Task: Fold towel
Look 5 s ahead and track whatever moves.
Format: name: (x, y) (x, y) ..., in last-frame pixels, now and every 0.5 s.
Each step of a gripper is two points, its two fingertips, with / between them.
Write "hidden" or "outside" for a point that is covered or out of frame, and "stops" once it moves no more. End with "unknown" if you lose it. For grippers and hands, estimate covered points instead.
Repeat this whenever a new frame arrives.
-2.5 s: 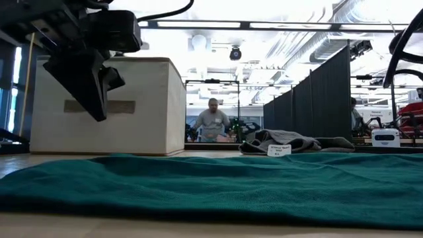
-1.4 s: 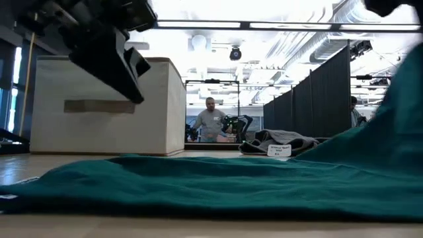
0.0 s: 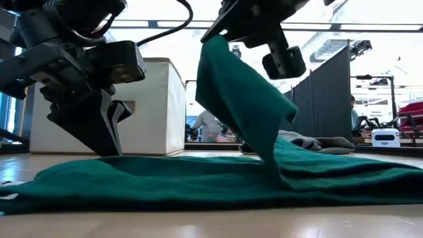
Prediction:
green cloth: (226, 165) (217, 167) (206, 179) (202, 180) (201, 180) (198, 178) (200, 182) (198, 182) stops
left gripper: (114, 163)/(122, 159) (114, 163)/(122, 159) (114, 143)/(121, 139) (125, 109)/(130, 106) (155, 140)/(162, 134) (127, 151)/(143, 139) (149, 106)/(155, 102) (119, 108)/(125, 104) (88, 109)/(95, 106) (71, 117)/(78, 114) (83, 130)/(90, 127)
right gripper: (201, 41)/(205, 42) (195, 37)/(202, 34) (231, 55)/(241, 41) (282, 81)/(288, 82) (271, 150)/(277, 154) (262, 156)/(270, 160) (257, 111)/(264, 116) (278, 116)/(286, 120) (299, 121)/(308, 124) (293, 123)/(301, 125) (269, 125)/(274, 127)

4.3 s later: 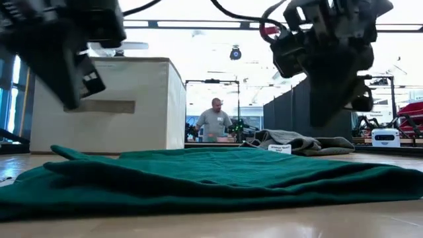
green cloth: (195, 182) (195, 182) (195, 182) (195, 182) (195, 182) (195, 182) (195, 182) (190, 186) (179, 188) (167, 188) (171, 192)
left gripper: (70, 110)/(77, 107) (72, 128)/(79, 124) (100, 134)/(106, 131) (130, 134)/(138, 126) (125, 145)/(136, 138) (120, 156)/(134, 151) (132, 162)/(139, 160) (146, 137)/(152, 136) (111, 130)/(118, 129) (63, 129)/(71, 128) (44, 126)/(53, 125)
right gripper: (312, 124)/(321, 126) (265, 122)/(271, 124) (275, 129)/(280, 132) (258, 120)/(262, 124) (258, 121)/(263, 124) (259, 122)/(264, 125) (260, 122)/(264, 125) (262, 123)/(267, 126) (260, 121)/(265, 124) (257, 118)/(262, 121) (255, 117)/(261, 120)

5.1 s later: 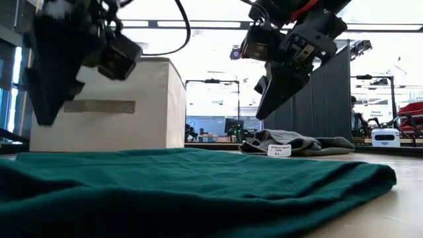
green cloth: (173, 193) (173, 193) (175, 191) (186, 183) (204, 177) (204, 177) (206, 176) (206, 176) (205, 176) (205, 175) (206, 169)
left gripper: (42, 125)/(50, 124) (18, 153)/(22, 151) (11, 175)/(13, 172) (58, 161)/(66, 159) (76, 104)/(83, 103) (99, 75)/(105, 73) (120, 64)/(125, 61) (120, 113)/(129, 110) (122, 154)/(132, 150) (126, 161)/(133, 159) (119, 153)/(127, 151)
right gripper: (255, 117)/(260, 120) (257, 143)/(264, 145) (263, 153)/(270, 155) (279, 110)/(284, 113) (268, 106)/(273, 108) (257, 138)/(267, 141) (257, 155)/(264, 158) (257, 155)/(264, 158) (257, 155)/(264, 158) (257, 154)/(265, 157) (257, 127)/(266, 130)

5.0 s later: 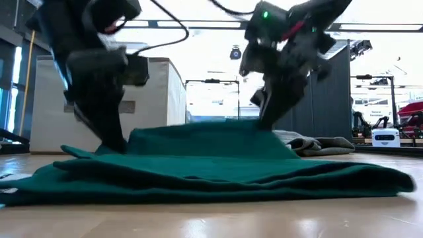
green cloth: (206, 169) (204, 147) (201, 126) (195, 134) (190, 151) (185, 159) (188, 163) (205, 182) (223, 171) (226, 169) (237, 170)
left gripper: (119, 153)/(127, 151) (86, 104)/(96, 101) (56, 58)/(67, 54) outside (45, 89)/(61, 85) (13, 78)/(26, 75) (68, 107)/(81, 104) (76, 149)/(89, 145) (75, 115)/(84, 112) (116, 142)/(126, 138) (142, 136)/(152, 131)
right gripper: (257, 127)/(266, 130) (312, 74)/(321, 77) (366, 26)/(376, 30) (390, 76)/(405, 83) (391, 140)/(412, 146) (393, 106)/(419, 111) (367, 115)/(403, 127) (316, 159)/(334, 162) (295, 123)/(303, 127) (306, 145)/(316, 148) (294, 139)/(303, 142)

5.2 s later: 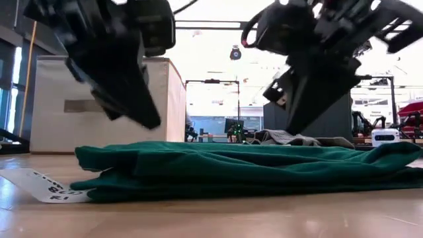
green cloth: (242, 171) (226, 172) (237, 169) (237, 169) (251, 169) (356, 176) (403, 177) (403, 177) (403, 177) (403, 177) (408, 174)
left gripper: (151, 129)/(159, 124) (140, 132)/(148, 127) (126, 120)/(133, 117) (48, 45)/(54, 42) outside outside outside outside outside outside outside
right gripper: (286, 132)/(293, 136) (290, 134)/(297, 138) (296, 123)/(303, 126) (249, 73)/(256, 77) (203, 128)/(212, 134) (321, 99)/(329, 106) (393, 38)/(398, 43) outside (422, 119)/(422, 122) (413, 155)/(422, 158) outside

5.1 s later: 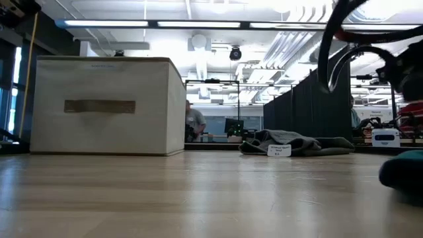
green cloth: (410, 173) (400, 185) (415, 161) (415, 161) (414, 161) (415, 161) hidden hidden hidden hidden hidden
right gripper: outside outside outside outside outside outside outside outside outside (350, 18)/(354, 20) (341, 27)/(346, 29)

